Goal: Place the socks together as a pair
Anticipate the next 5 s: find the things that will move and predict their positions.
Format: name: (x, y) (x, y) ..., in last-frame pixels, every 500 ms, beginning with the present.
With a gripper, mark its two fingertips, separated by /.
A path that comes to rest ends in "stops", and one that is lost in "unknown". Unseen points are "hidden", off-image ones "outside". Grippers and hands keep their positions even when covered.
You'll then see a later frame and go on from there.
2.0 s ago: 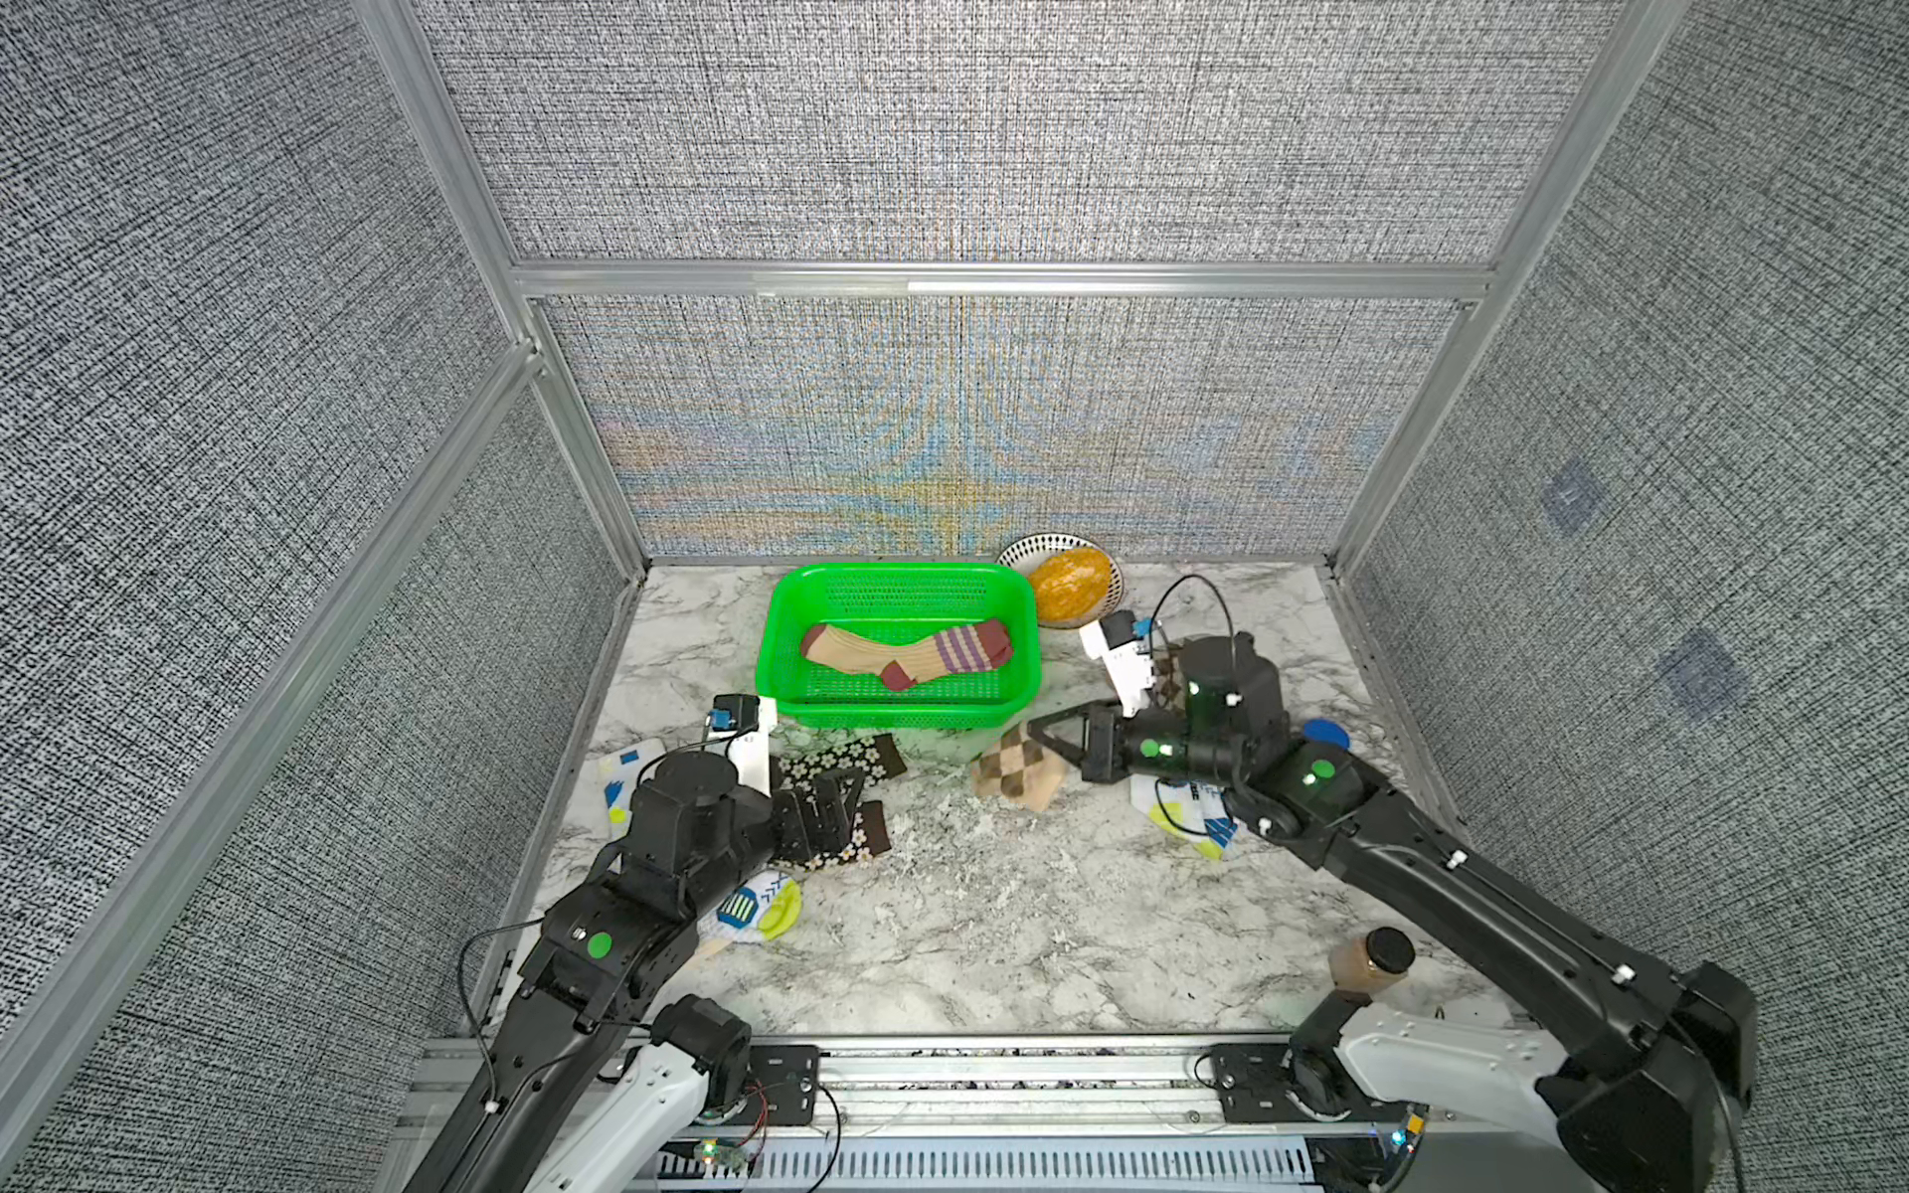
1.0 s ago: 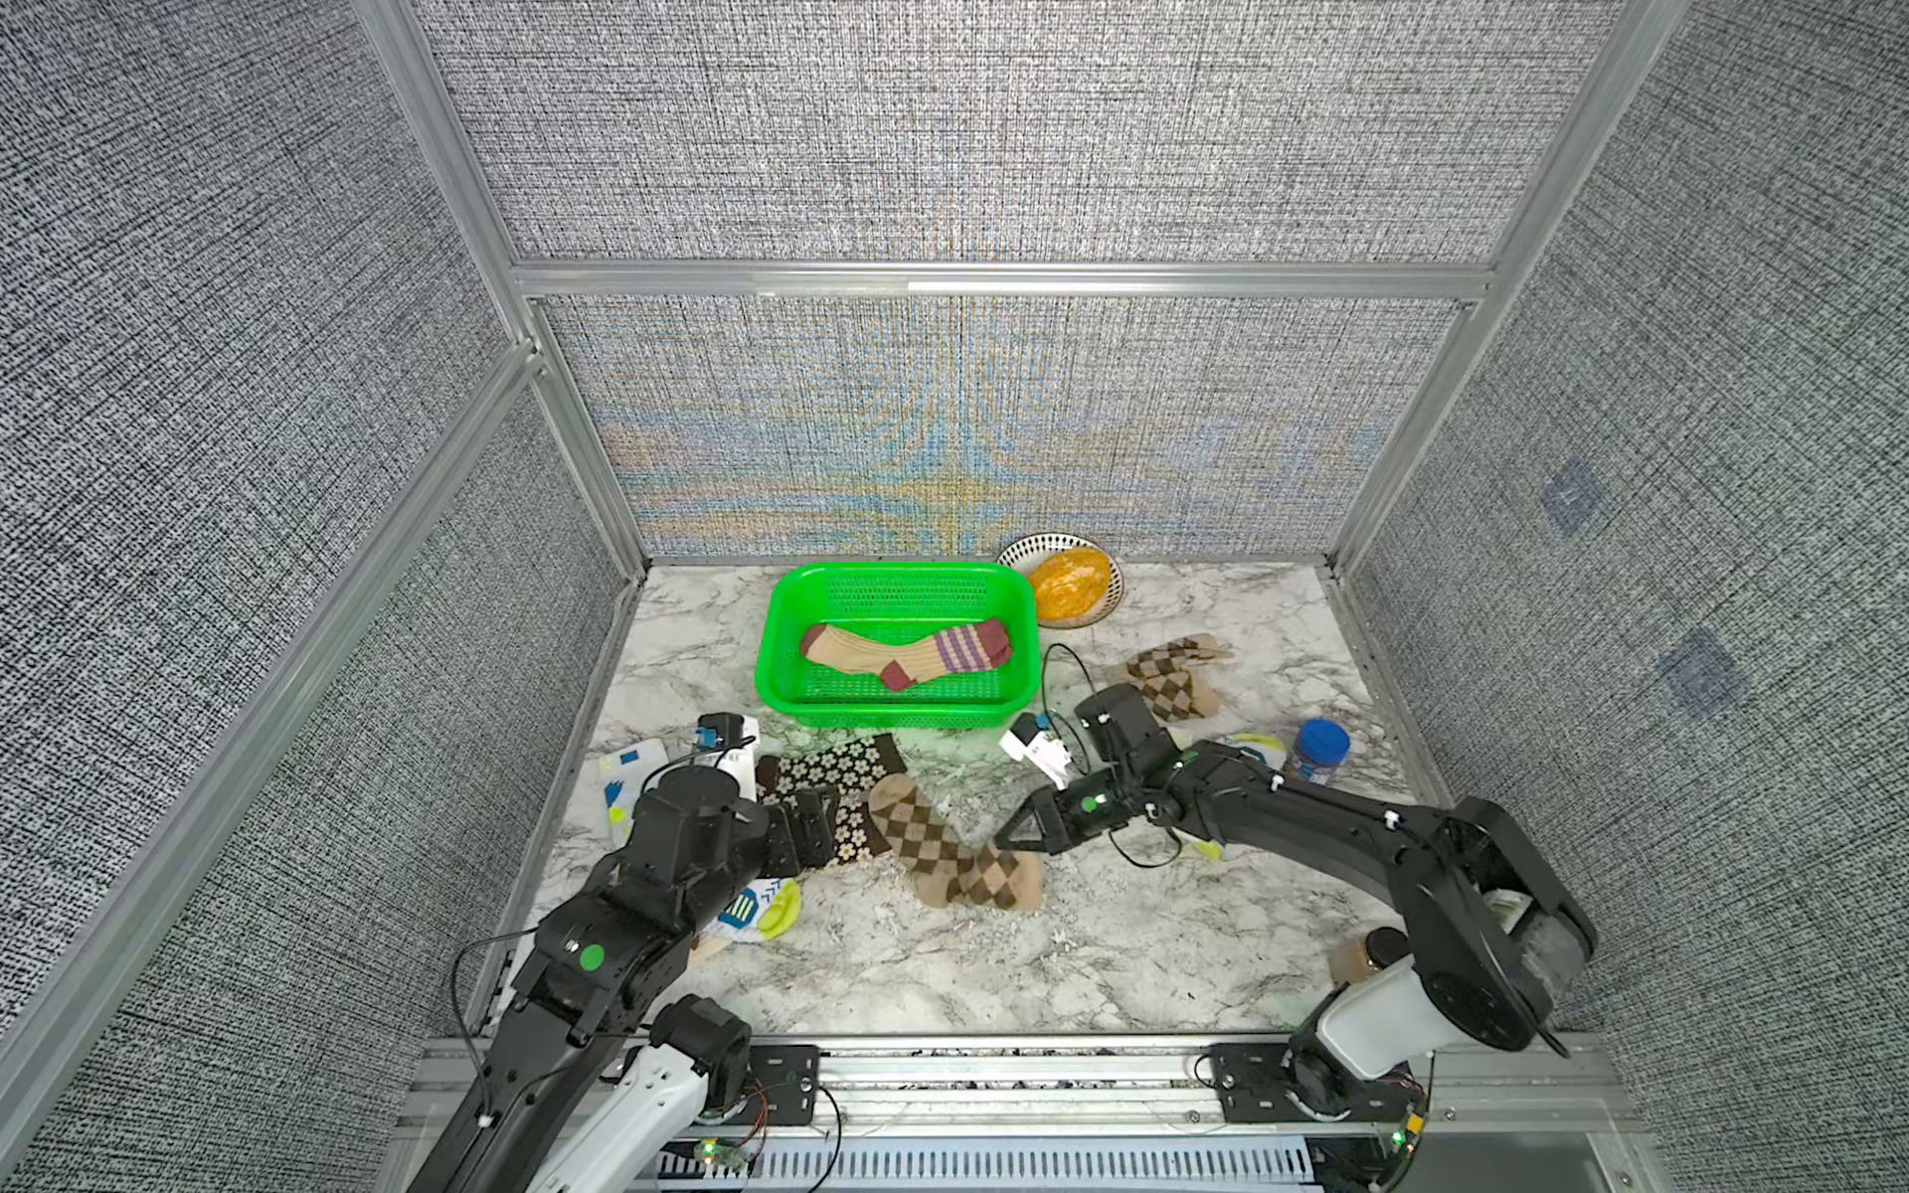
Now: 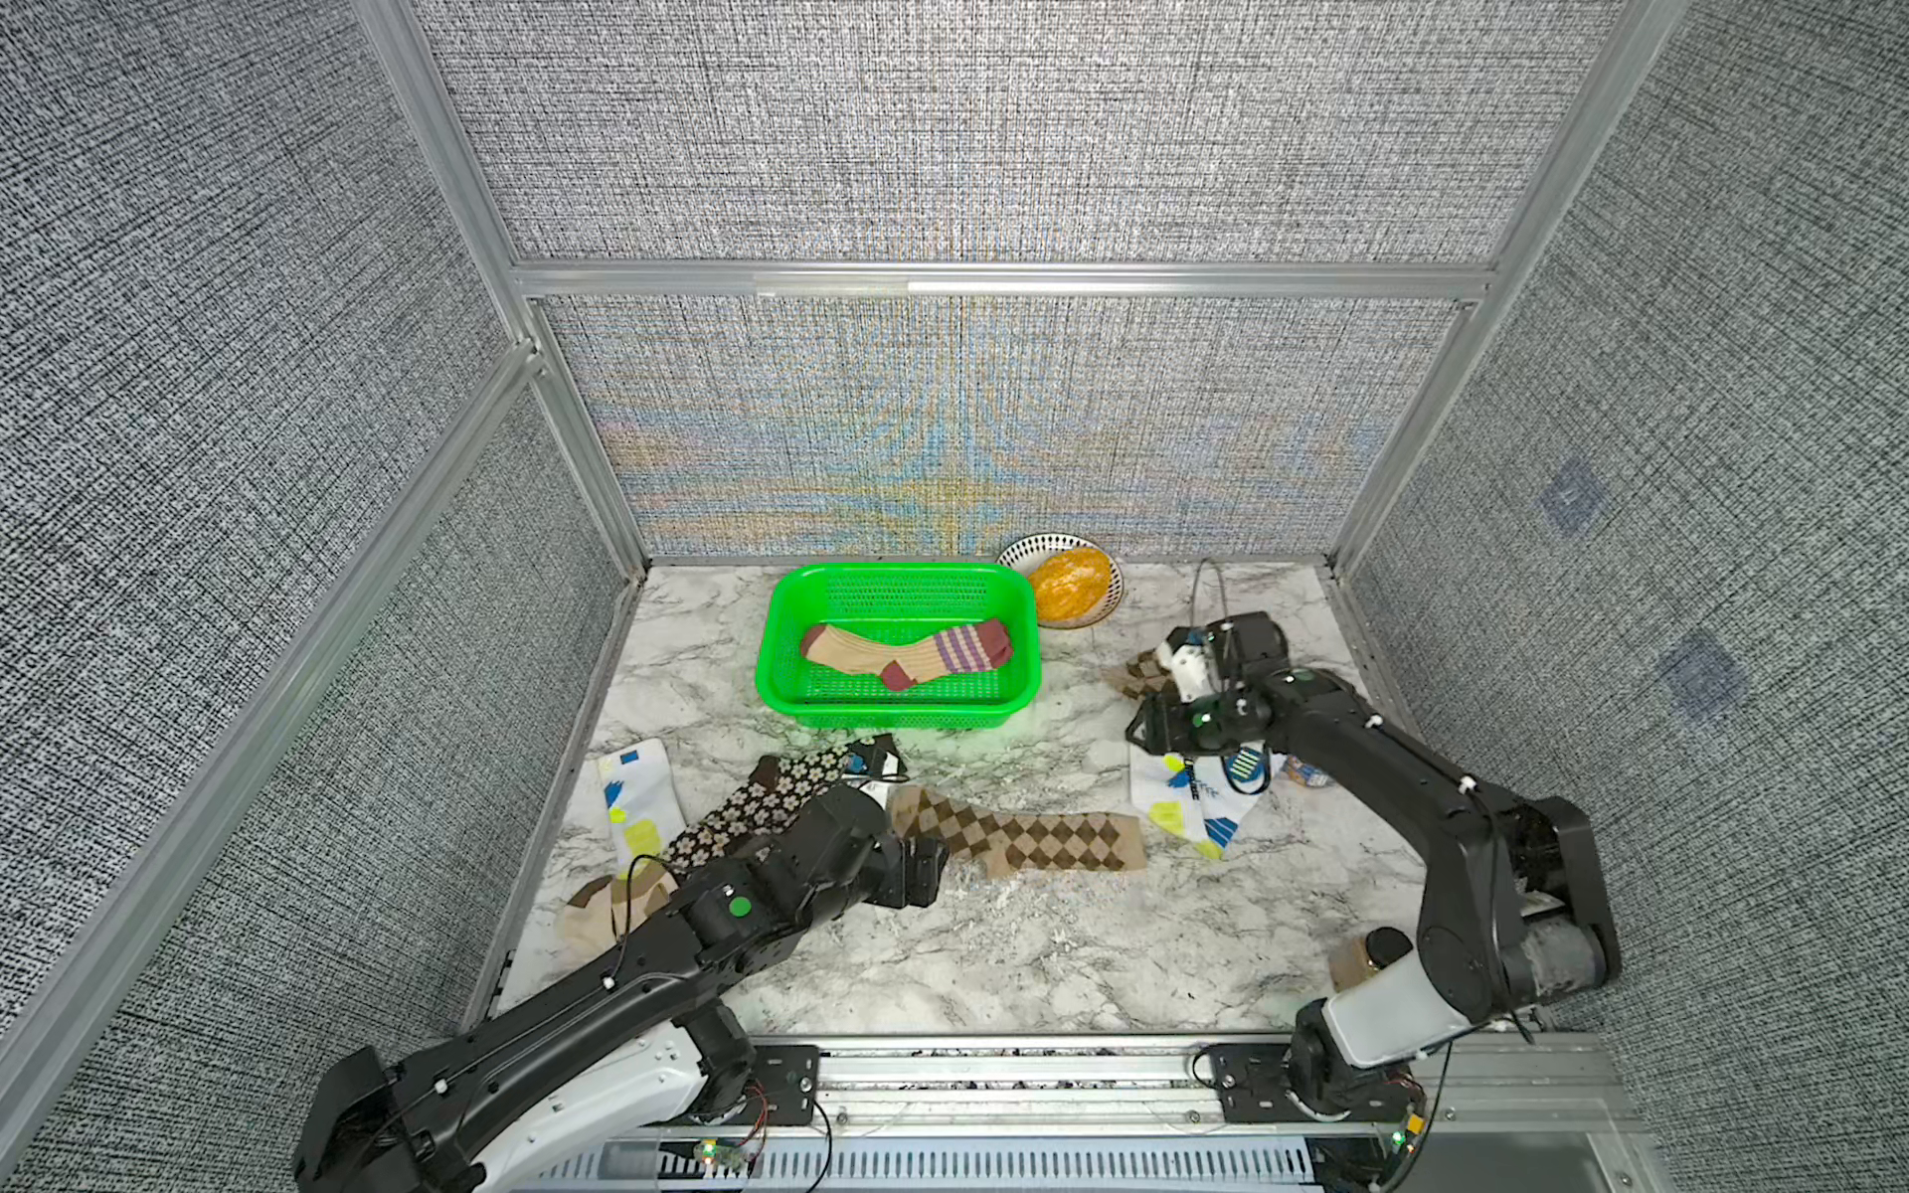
brown argyle sock: (1169, 677) (1169, 677) (1169, 668) (1169, 640) (994, 635) (950, 721) (970, 785) (989, 849) (1011, 859) stops
robot's left gripper: (878, 834)/(948, 846) (859, 810)/(936, 828) (842, 816)/(920, 832) (838, 821)/(916, 837) (816, 793)/(898, 807) (764, 806)/(850, 817) (771, 818)/(854, 827) (842, 842)/(917, 848) (855, 826)/(930, 826) (885, 811)/(934, 809) (898, 815)/(929, 815)
robot's right gripper: (1129, 733)/(1170, 734) (1188, 674)/(1222, 687) (1197, 697)/(1205, 701) (1175, 635)/(1178, 636) (1028, 580)/(1030, 579) (949, 630)/(951, 628) (975, 800)/(976, 797) (1068, 842)/(1074, 835) (1090, 811)/(1132, 779) (1086, 820)/(1127, 819) (1083, 822)/(1122, 820)

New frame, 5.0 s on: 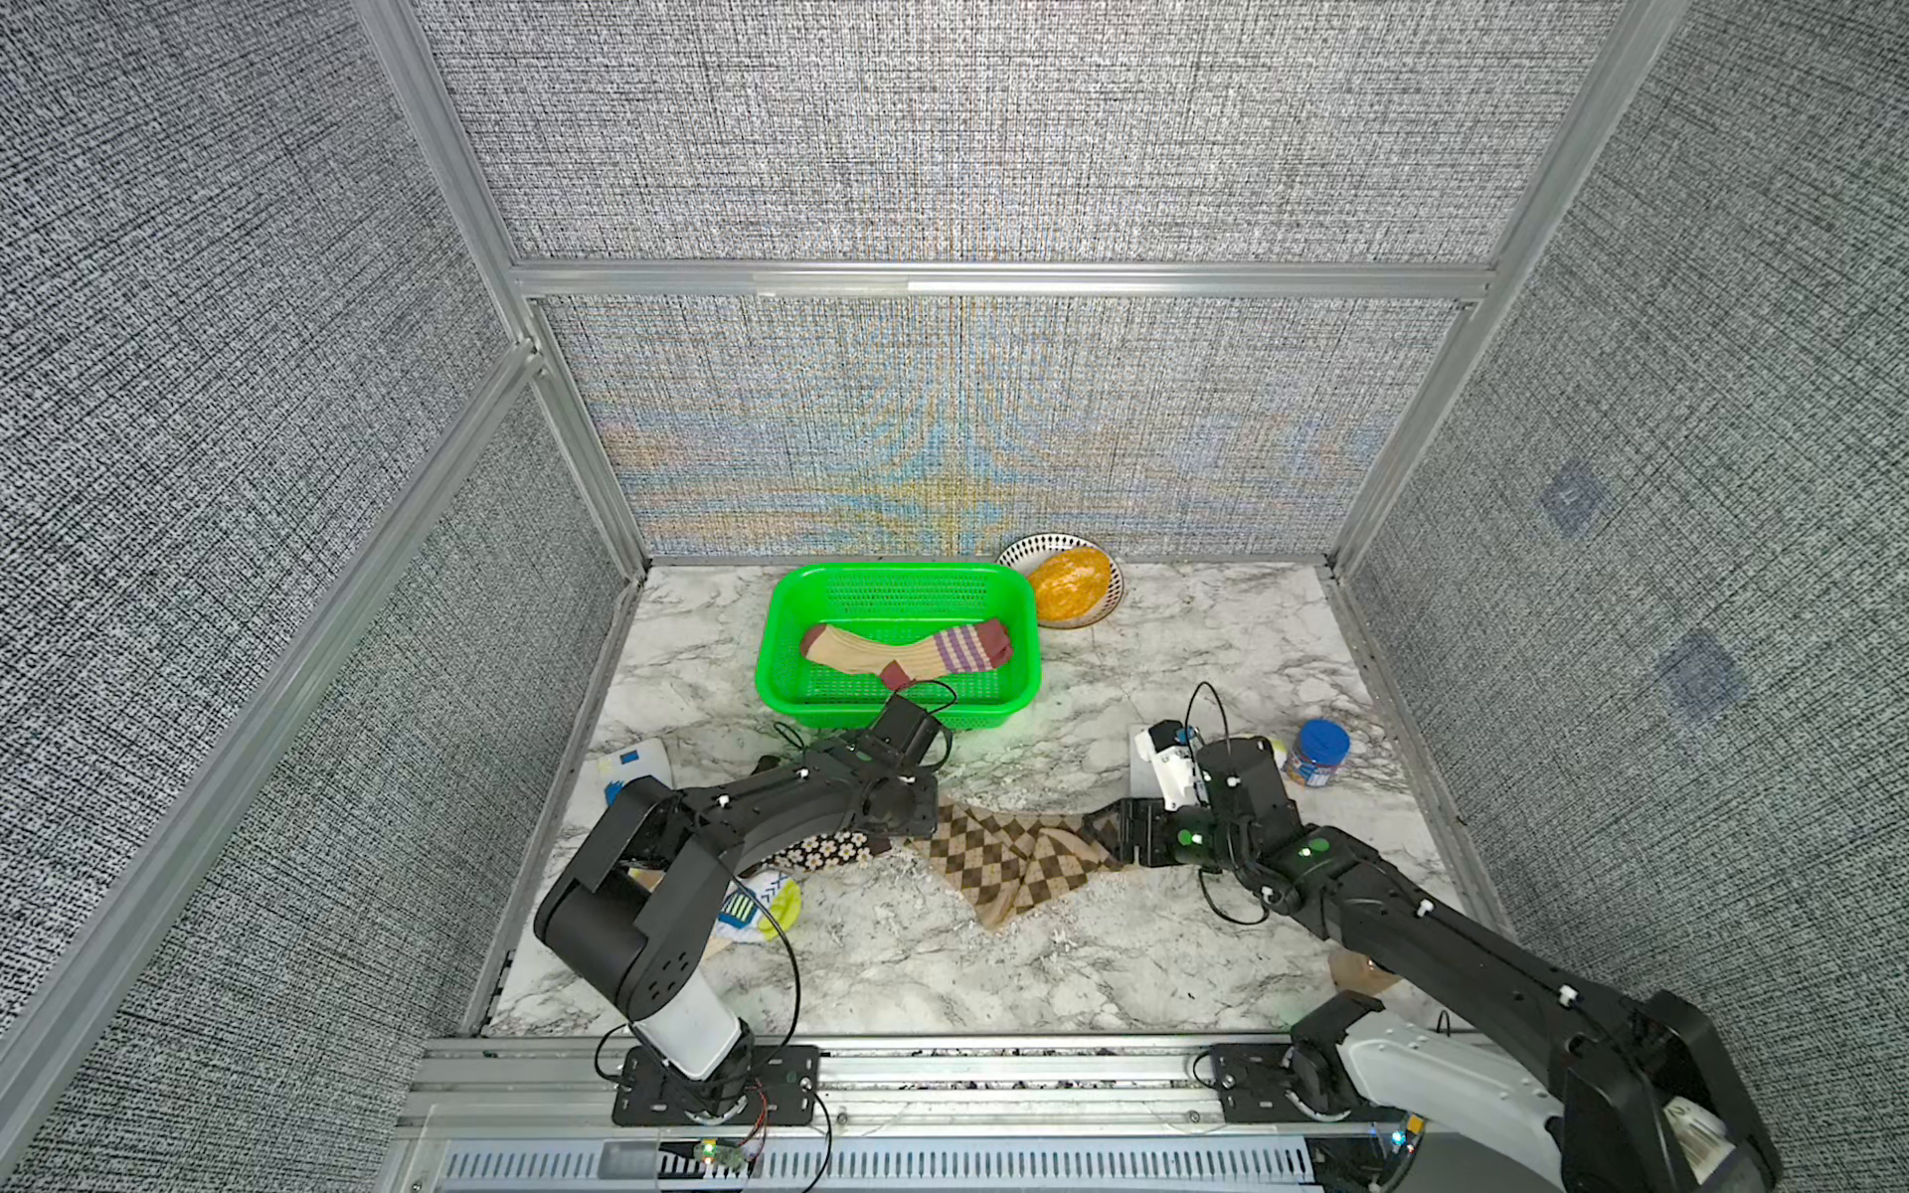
brown argyle sock: (1011, 859) (1008, 859) (978, 838) (969, 832) (1008, 868) (1024, 903) (1020, 913) (1020, 913) (1020, 913) (1014, 910) (1015, 887)
robot's left gripper: (899, 815)/(928, 815) (909, 806)/(919, 806) (910, 775)/(913, 775) (856, 717)/(859, 717) (1035, 857)/(1037, 858) (1102, 876)/(1153, 906) (913, 830)/(986, 845) (898, 871)/(942, 875) (909, 863)/(940, 867) (924, 871)/(929, 872) (928, 844)/(932, 844)
robot's right gripper: (1083, 822)/(1122, 820) (1081, 827)/(1119, 825) (1077, 823)/(1117, 819) (1065, 809)/(1104, 798) (1102, 813)/(1145, 808) (1127, 827)/(1174, 831) (1101, 894)/(1155, 895) (1115, 916)/(1167, 919) (1119, 919)/(1147, 920) (1123, 913)/(1125, 913) (1116, 836)/(1118, 836)

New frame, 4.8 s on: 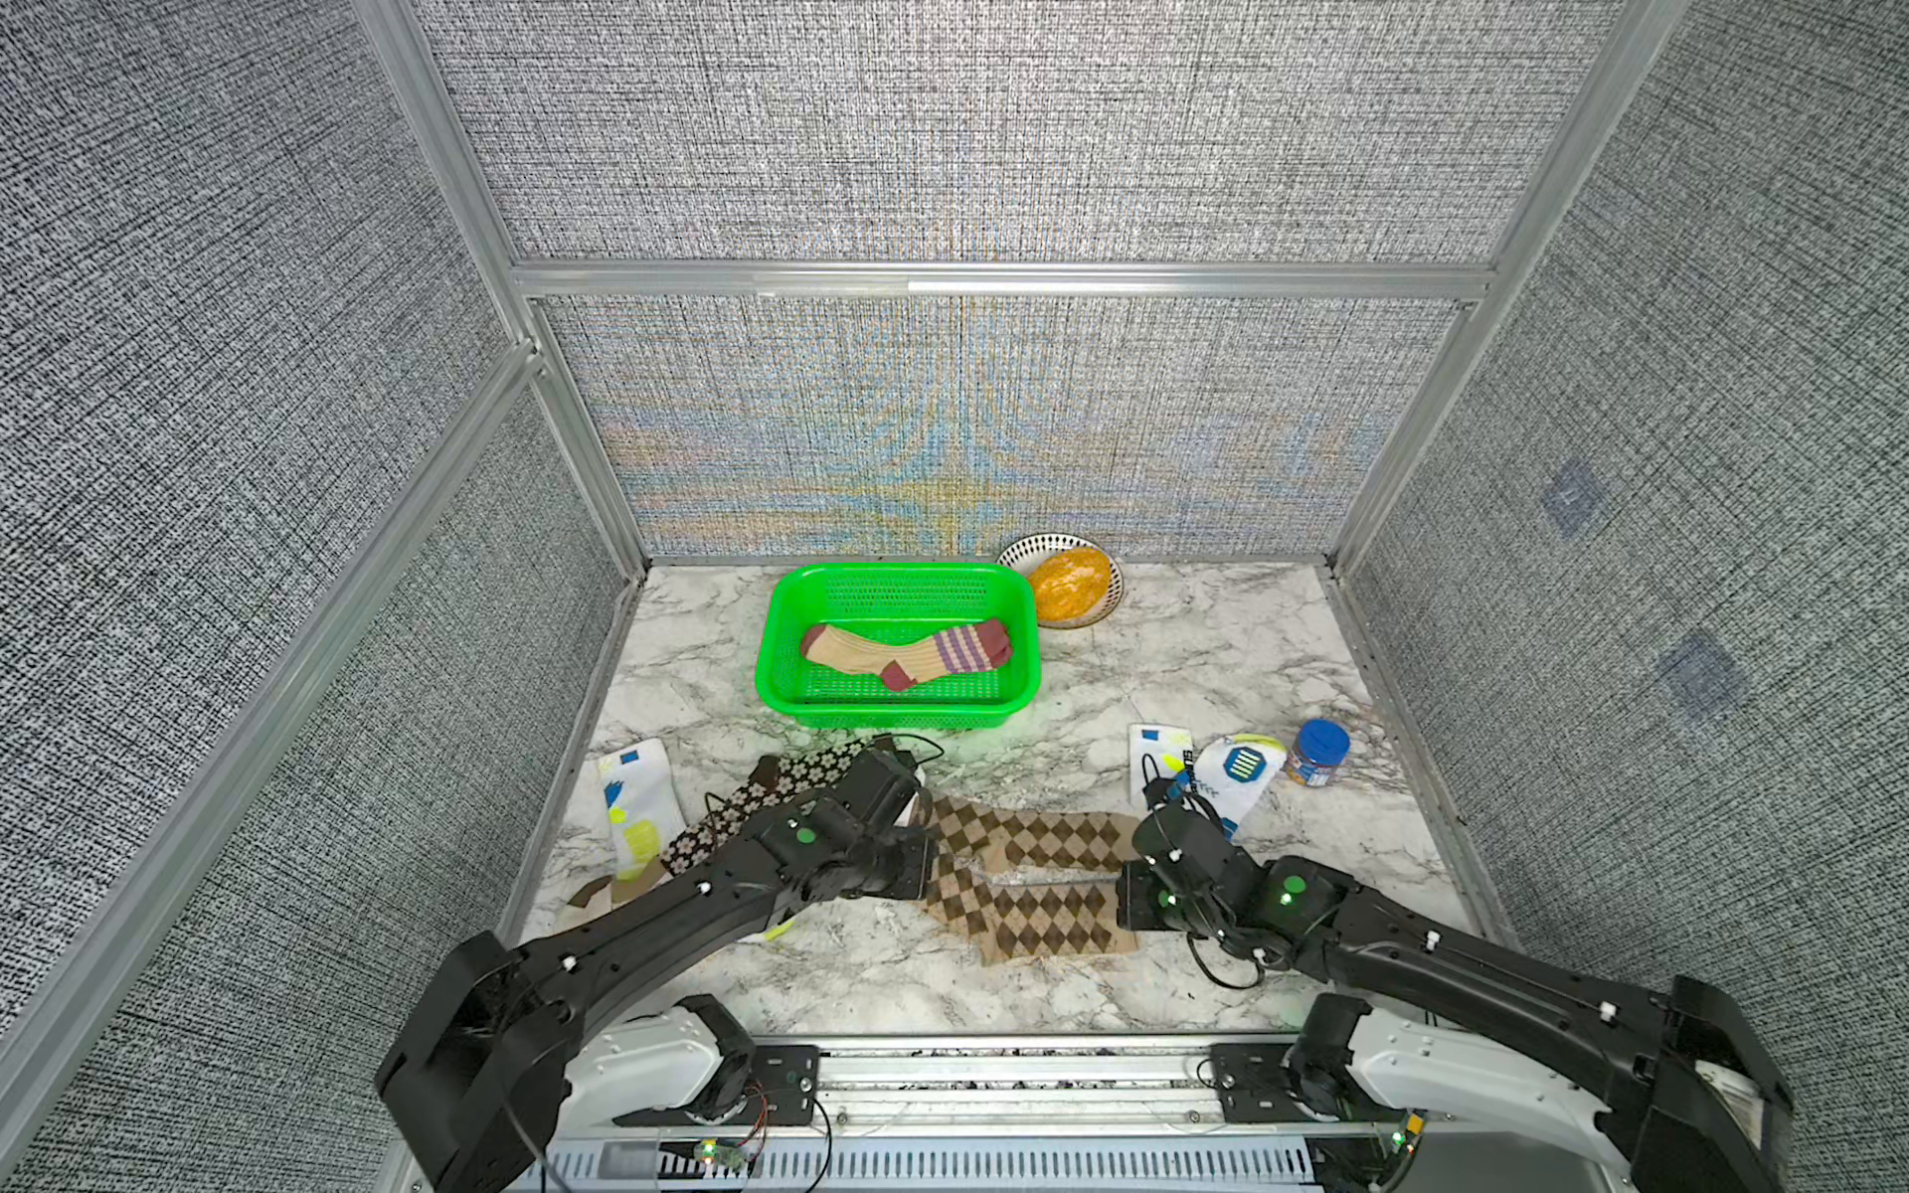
brown argyle sock: (1011, 835) (1011, 835) (1011, 835) (1011, 835) (1011, 835) (1013, 836) (1020, 838) (1026, 827) (979, 704) (898, 635) (910, 654)
brown argyle sock: (1011, 907) (1021, 856) (1026, 825) (1026, 827) (1026, 829) (1026, 829) (1026, 829) (1029, 821) (979, 698) (898, 629) (910, 650)
robot's left gripper: (924, 868)/(928, 869) (928, 813)/(932, 813) (926, 787)/(930, 787) (922, 794)/(930, 794) (890, 802)/(944, 806) (889, 814)/(939, 819) (901, 810)/(935, 813) (925, 811)/(938, 812) (891, 690)/(902, 690) (818, 615)/(827, 614) (810, 628)/(856, 622)
robot's right gripper: (1118, 884)/(1121, 885) (1123, 790)/(1125, 790) (1119, 787)/(1121, 787) (1114, 792)/(1116, 792) (1112, 819)/(1149, 821) (1113, 844)/(1151, 847) (1101, 823)/(1134, 826) (1108, 812)/(1113, 813) (1045, 681)/(1049, 681) (966, 604)/(970, 604) (993, 622)/(1023, 625)

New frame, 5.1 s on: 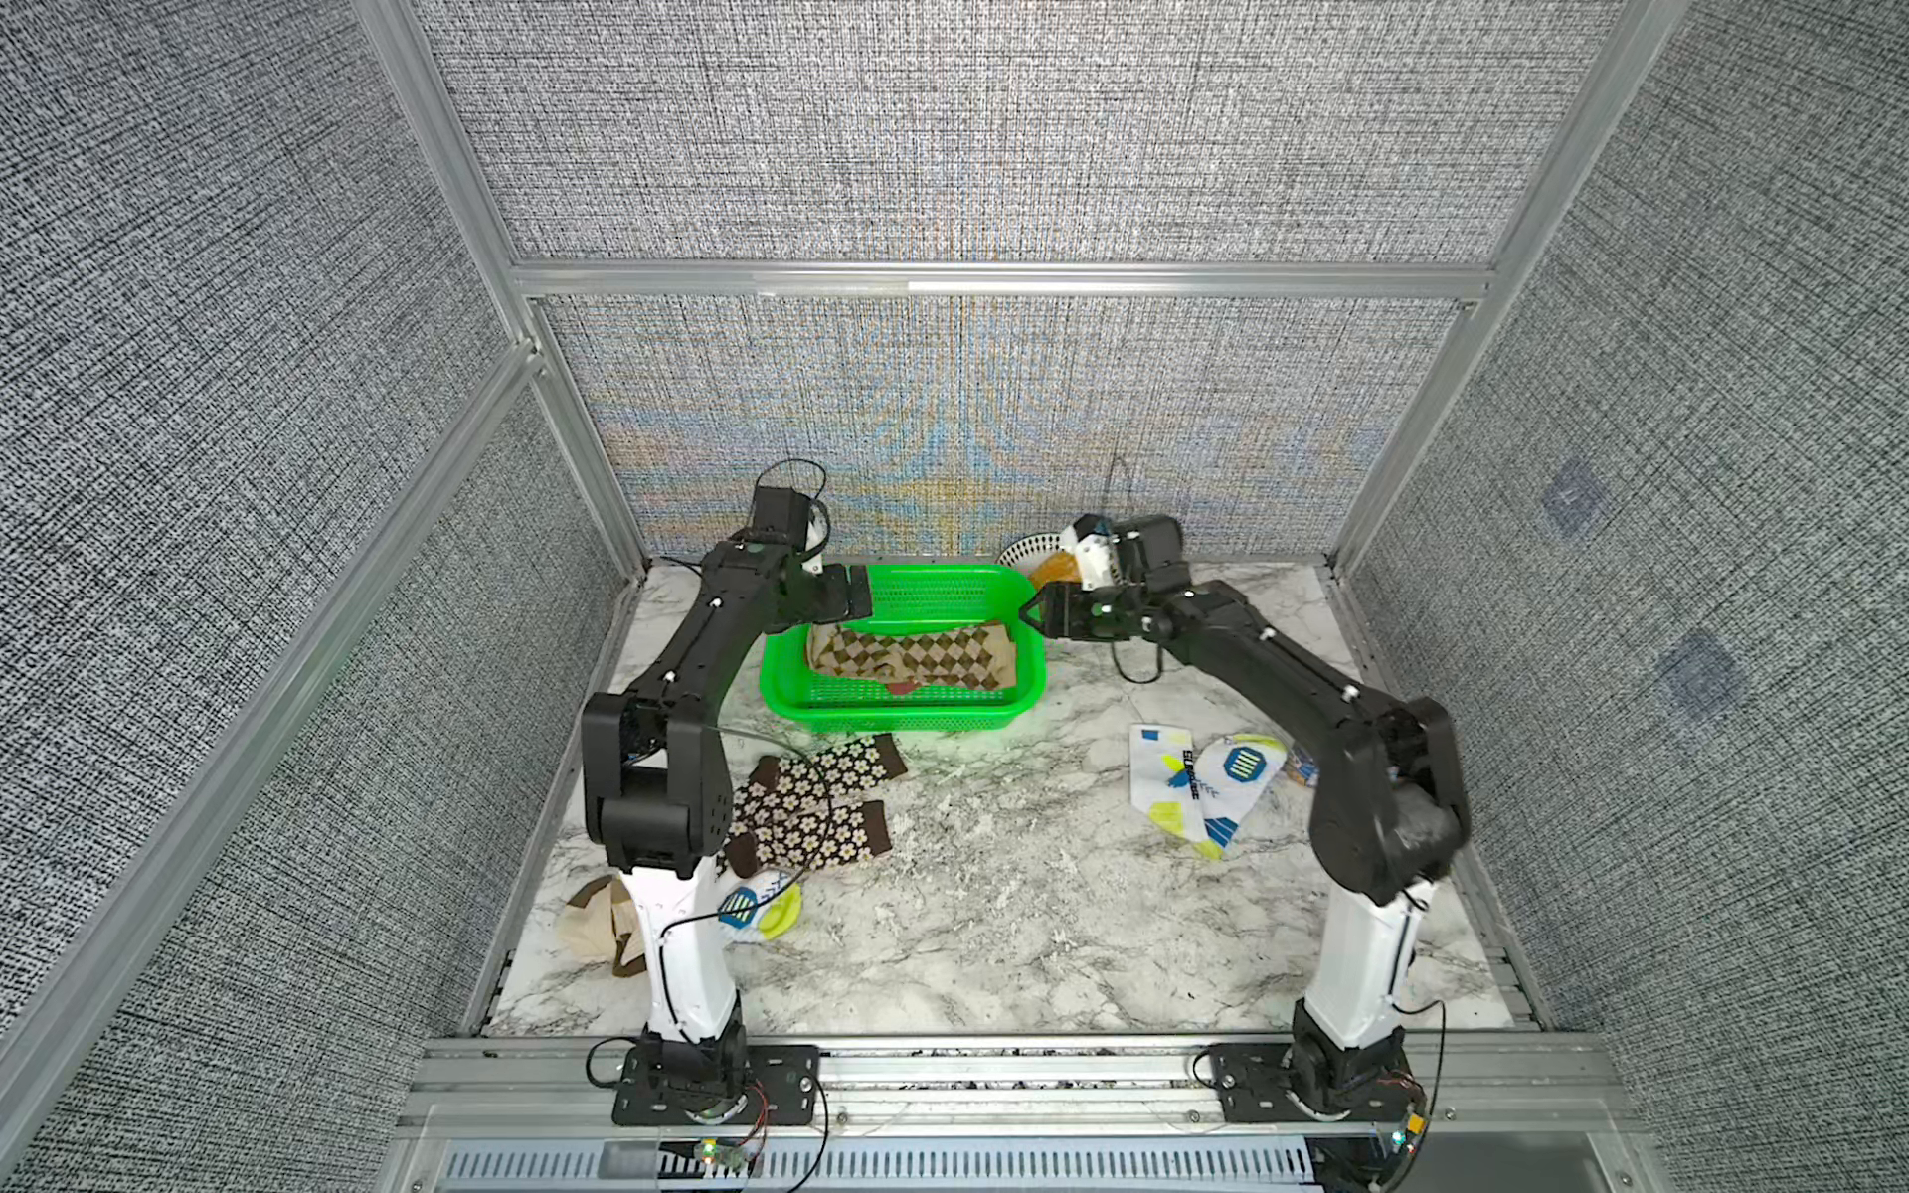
white, blue and yellow sock: (1199, 787) (1199, 787) (1194, 789) (1185, 788) (1091, 743) (983, 744) (950, 785) (947, 778) (924, 804) (1007, 843) (1035, 856)
robot's left gripper: (802, 611)/(868, 599) (854, 605)/(927, 604) (860, 753)/(931, 756) (846, 779)/(918, 780) (823, 791)/(897, 791) (772, 796)/(853, 792) (756, 800)/(839, 794) (789, 779)/(868, 778) (769, 765)/(854, 764) (844, 784)/(923, 797) (849, 829)/(928, 840)
robot's right gripper: (1026, 611)/(1060, 615) (1153, 690)/(1191, 701) (1164, 728)/(1199, 736) (1154, 719)/(1157, 719) (1062, 656)/(1064, 656) (963, 649)/(965, 648) (953, 681)/(954, 680) (966, 667)/(968, 666) (925, 681)/(927, 681) (1114, 754)/(1115, 755) (1175, 775)/(1208, 801)

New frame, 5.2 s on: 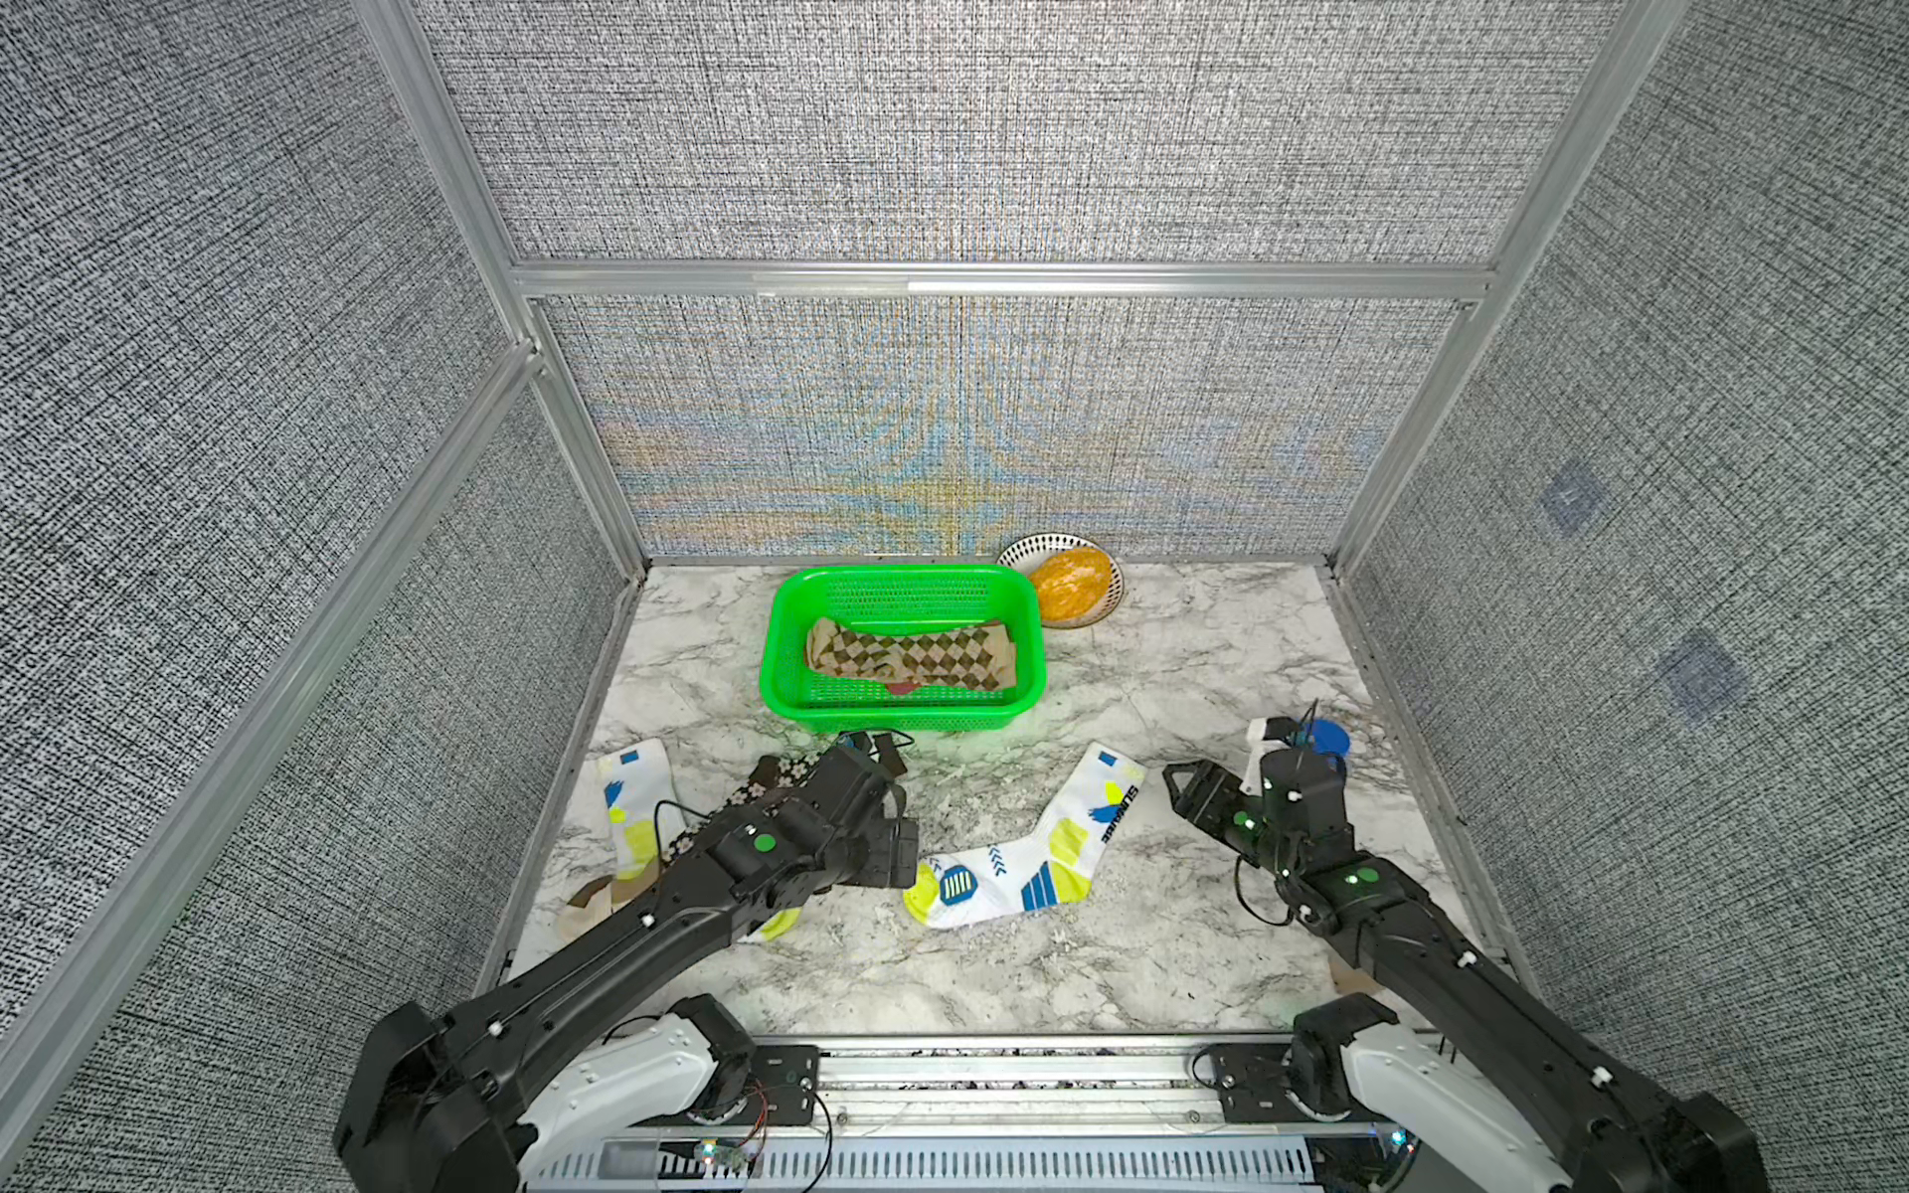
white, blue and yellow sock: (686, 859) (686, 859) (685, 856) (683, 850) (782, 796) (937, 746) (965, 792) (994, 837) (1015, 859) (1023, 844) (1032, 829)
robot's left gripper: (840, 839)/(915, 846) (780, 863)/(845, 853) (761, 902)/(808, 894) (793, 851)/(796, 850) (778, 695)/(781, 695) (970, 663)/(973, 663) (962, 793)/(965, 793) (897, 873)/(900, 872) (888, 884)/(891, 884) (897, 881)/(899, 881) (937, 854)/(940, 853)
robot's right gripper: (1164, 770)/(1201, 792) (1079, 791)/(1121, 790) (1066, 777)/(1106, 772) (1065, 767)/(1105, 762) (1068, 760)/(1108, 754) (1135, 720)/(1177, 725) (1167, 724)/(1210, 733) (1116, 816)/(1157, 821) (1113, 814)/(1128, 816) (1115, 799)/(1116, 799) (1142, 735)/(1144, 735)

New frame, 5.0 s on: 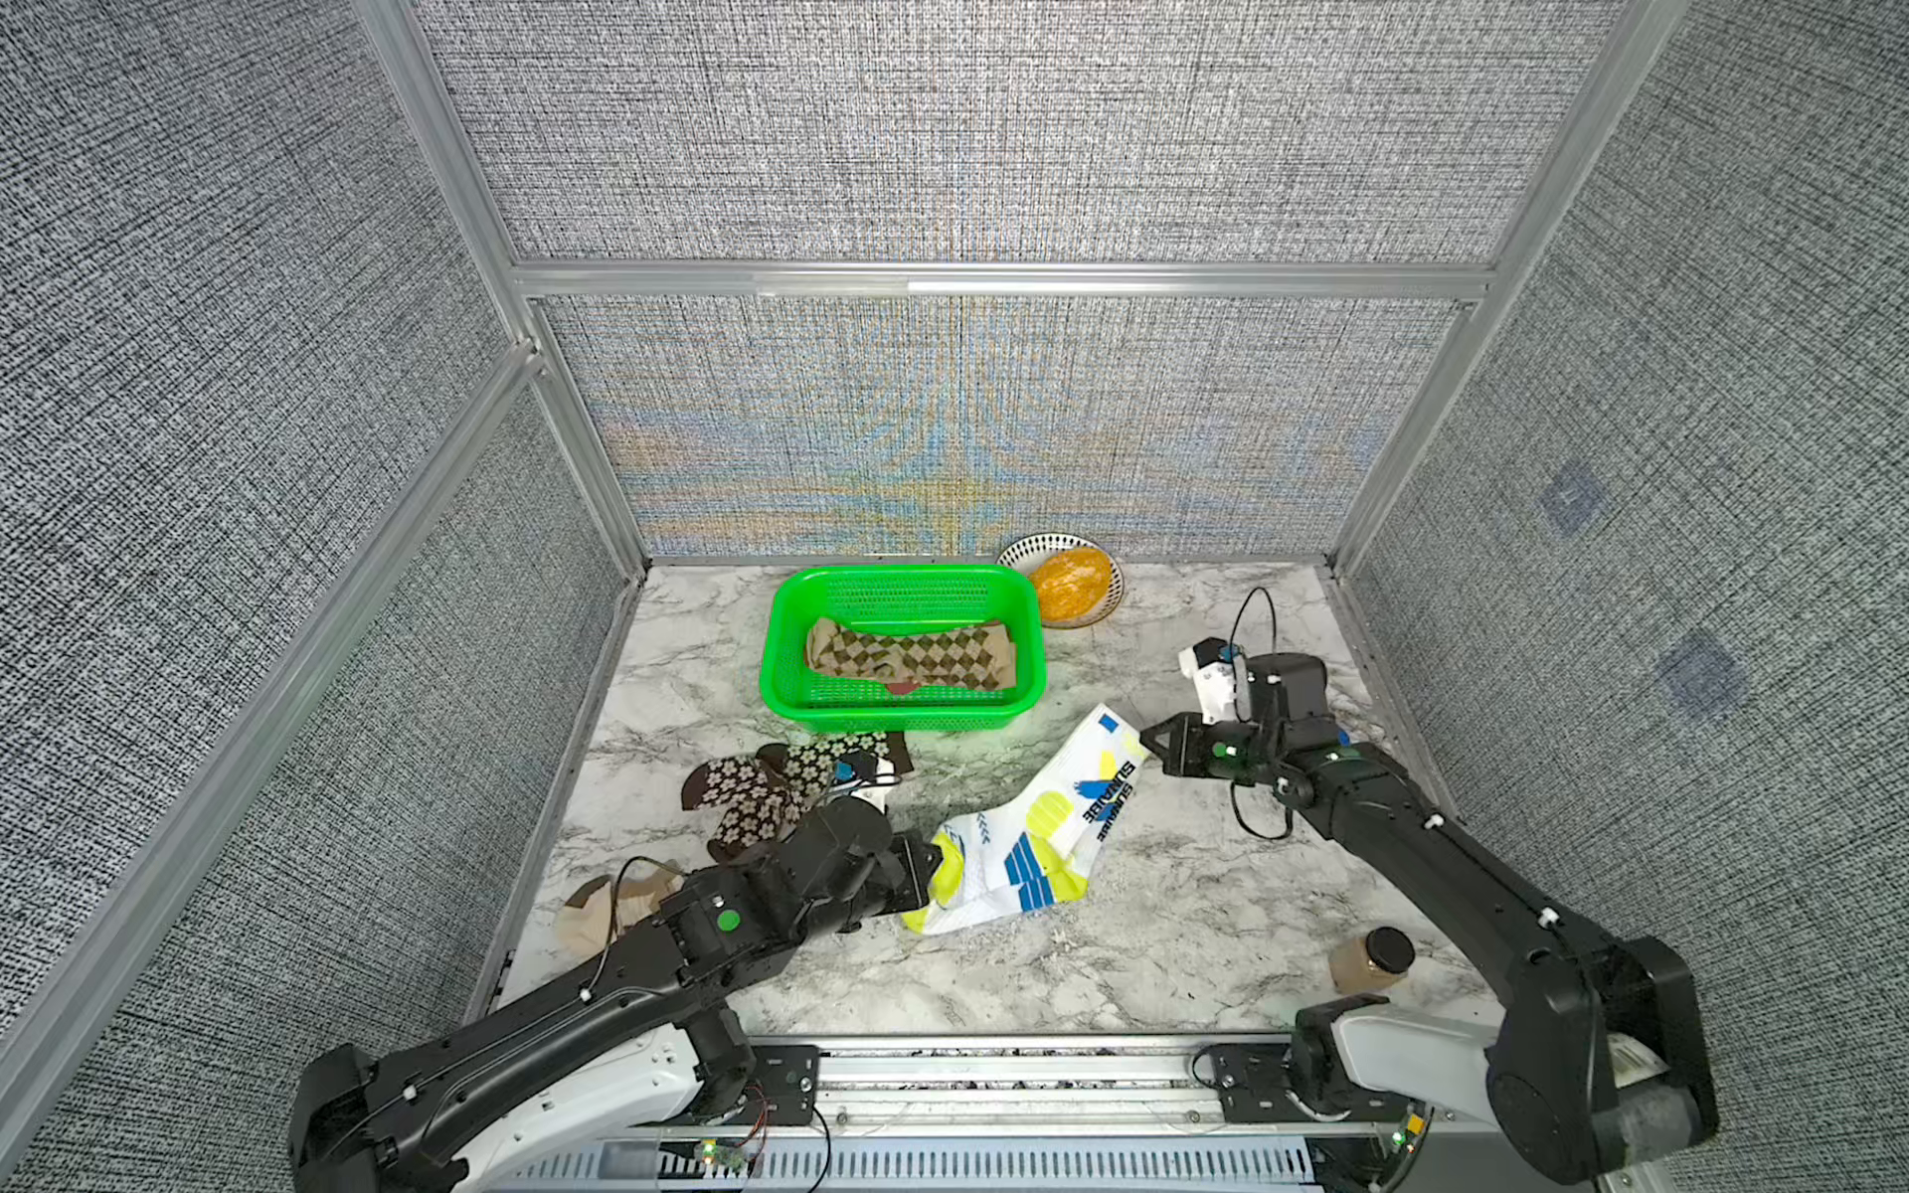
white, blue and yellow sock: (1032, 829) (1036, 838) (1039, 847) (1041, 850) (1041, 850) (1042, 851) (1044, 853) (1047, 841) (1053, 859) stops
robot's left gripper: (937, 854)/(940, 853) (932, 876)/(934, 876) (891, 881)/(940, 875) (864, 905)/(925, 894) (869, 920)/(932, 904) (908, 904)/(942, 896) (938, 854)/(941, 854) (935, 870)/(939, 869) (929, 913)/(941, 911) (896, 916)/(950, 904) (943, 909)/(985, 898)
robot's right gripper: (1142, 735)/(1144, 735) (1149, 752)/(1150, 752) (1118, 755)/(1148, 761) (1115, 773)/(1150, 778) (1114, 765)/(1147, 769) (1114, 767)/(1128, 769) (1115, 764)/(1119, 764) (1127, 752)/(1131, 753) (1141, 759)/(1144, 760) stops

